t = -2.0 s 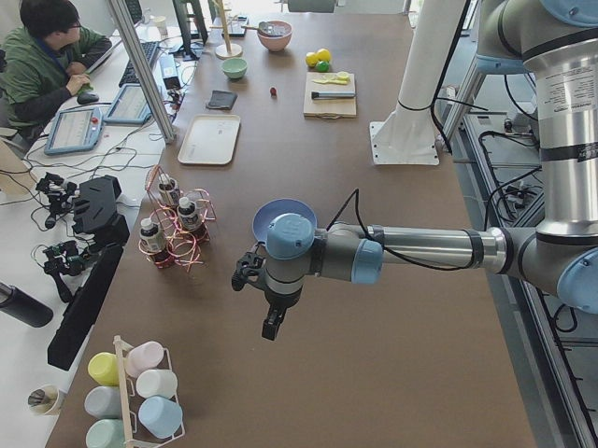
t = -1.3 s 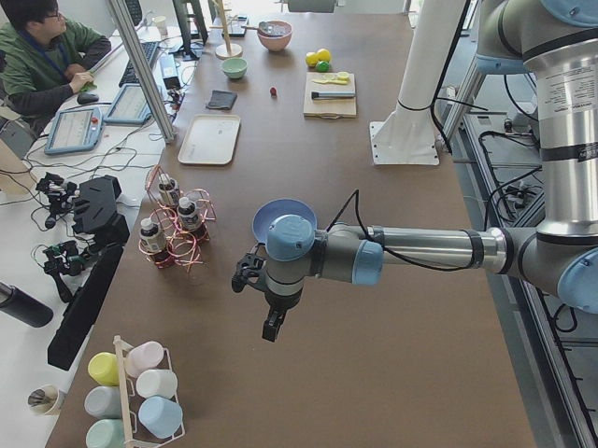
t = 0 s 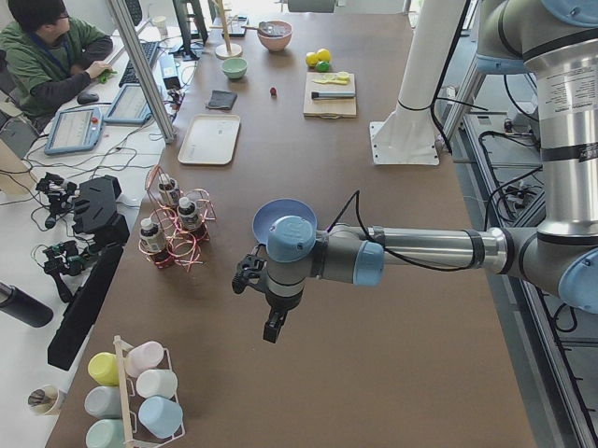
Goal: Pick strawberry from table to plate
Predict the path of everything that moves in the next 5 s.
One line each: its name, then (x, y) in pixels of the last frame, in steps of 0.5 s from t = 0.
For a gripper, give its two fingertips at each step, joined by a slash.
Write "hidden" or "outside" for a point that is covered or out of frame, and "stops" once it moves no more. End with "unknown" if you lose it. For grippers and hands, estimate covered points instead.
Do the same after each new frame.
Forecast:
robot's left gripper: (273, 337)/(286, 305) (272, 337)/(286, 305) (272, 336)/(285, 304) (271, 336)/(285, 304) (269, 335)/(283, 303) (269, 333)/(283, 302) (269, 334)/(283, 303) (265, 328)/(280, 297) (246, 312)/(265, 285) (235, 288)/(255, 263) (237, 274)/(252, 248)
robot's right gripper: outside outside outside outside outside outside outside outside outside (291, 5)/outside (285, 18)/(285, 12)

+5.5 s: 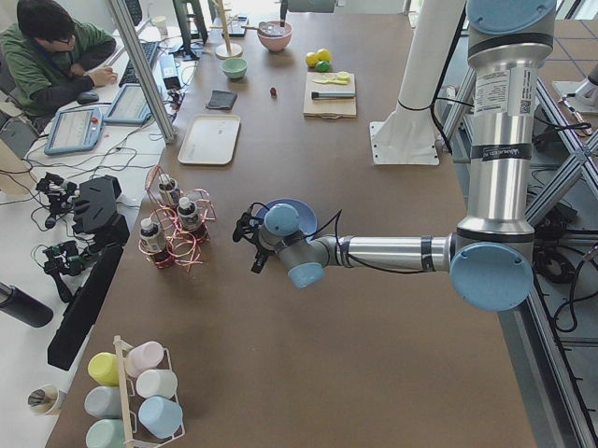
blue plate: (285, 222) (286, 222) (287, 221) (285, 201) (282, 173) (292, 145) (301, 127) (309, 131) (317, 135) stops
robot's left gripper: (256, 266)/(267, 242) (269, 259)/(278, 237) (274, 252)/(278, 244) (279, 240)/(279, 239) (268, 200)/(268, 199) (277, 156)/(277, 155) (296, 144)/(296, 143) (303, 150)/(303, 149) (311, 155)/(311, 154) stops
robot's right gripper: (283, 27)/(284, 21) (283, 32)/(285, 26) (283, 33)/(285, 27) (284, 33)/(285, 27) (283, 35)/(284, 29) (282, 52)/(283, 44) (278, 74)/(279, 65) (278, 86)/(280, 76) (277, 88)/(279, 78) (272, 92)/(274, 82) (271, 93)/(274, 83)

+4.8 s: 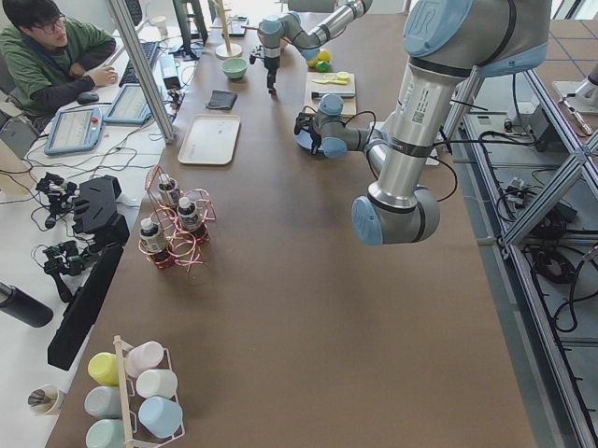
red strawberry: (273, 91) (273, 91) (273, 91) (272, 88) (272, 86) (289, 102) (305, 118) (311, 128) (316, 136) stops
robot's left gripper: (313, 153)/(313, 152) (311, 158)/(313, 152) (308, 162)/(314, 144) (289, 157)/(295, 138) (263, 152)/(275, 136) (255, 169)/(267, 153) (250, 204)/(263, 188) (242, 225)/(258, 208) (239, 232)/(256, 215) (238, 234)/(255, 217) (237, 242)/(255, 224)
robot's right gripper: (271, 93)/(274, 83) (271, 94)/(274, 84) (273, 94)/(274, 90) (267, 88)/(268, 85) (272, 88)/(274, 85) (288, 105)/(289, 101) (304, 122)/(304, 117) (311, 130)/(310, 126) (315, 140)/(314, 135) (316, 141)/(316, 133) (301, 118)/(301, 106)

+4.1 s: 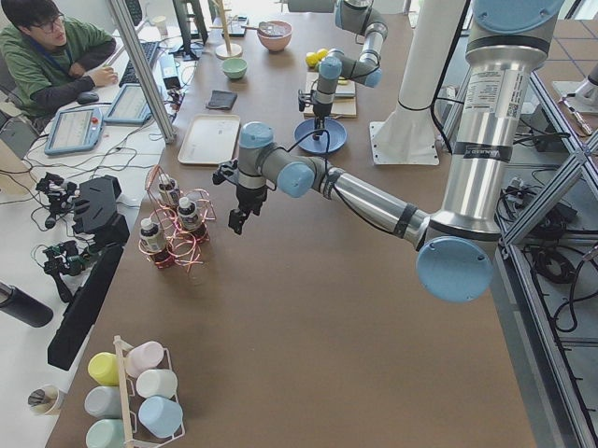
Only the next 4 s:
robot's left gripper: (238, 233)/(255, 216) (238, 234)/(255, 217) (237, 248)/(254, 230) (227, 288)/(242, 262) (229, 304)/(242, 274) (235, 310)/(245, 279) stops
robot's right gripper: (316, 140)/(315, 136) (316, 140)/(315, 129) (294, 108)/(294, 96) (275, 60)/(275, 51) (282, 19)/(282, 12) (290, 7)/(291, 1) stops

